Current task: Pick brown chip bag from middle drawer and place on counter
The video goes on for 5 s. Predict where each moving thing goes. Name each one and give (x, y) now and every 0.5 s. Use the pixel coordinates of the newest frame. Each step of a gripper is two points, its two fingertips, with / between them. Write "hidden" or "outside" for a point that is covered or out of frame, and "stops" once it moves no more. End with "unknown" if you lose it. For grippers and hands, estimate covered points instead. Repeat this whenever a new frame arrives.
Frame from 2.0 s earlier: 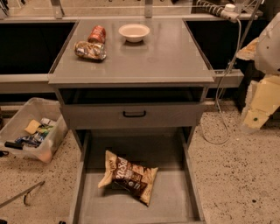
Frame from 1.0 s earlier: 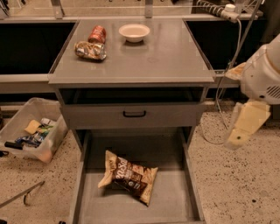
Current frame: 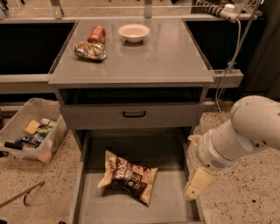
brown chip bag: (129, 177) (129, 177) (129, 177) (129, 177) (129, 177) (129, 177) (129, 177) (126, 178) (122, 181) (121, 184) (119, 180)
robot gripper: (187, 199)/(189, 138) (173, 197)/(178, 142) (159, 196)/(167, 145) (145, 195)/(156, 149) (136, 194)/(149, 150) (129, 195)/(143, 154) (122, 198)/(137, 162) (117, 198)/(133, 168) (117, 193)/(129, 172) (119, 191)/(126, 175) (121, 186)/(128, 170)

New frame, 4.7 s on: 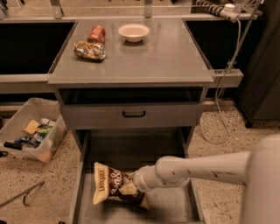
brown chip bag: (120, 185) (118, 177) (117, 169) (113, 151) (109, 118) (108, 98) (117, 90) (133, 73) (151, 52) (158, 41) (152, 41)
robot gripper: (119, 191)/(127, 176) (121, 184)/(129, 168) (122, 175)/(130, 158) (121, 158)/(130, 138) (121, 127)/(131, 105) (122, 108)/(132, 85) (130, 99)/(139, 77) (145, 82)/(154, 61) (159, 63)/(168, 43) (164, 51)/(173, 32) (158, 50)/(167, 32)

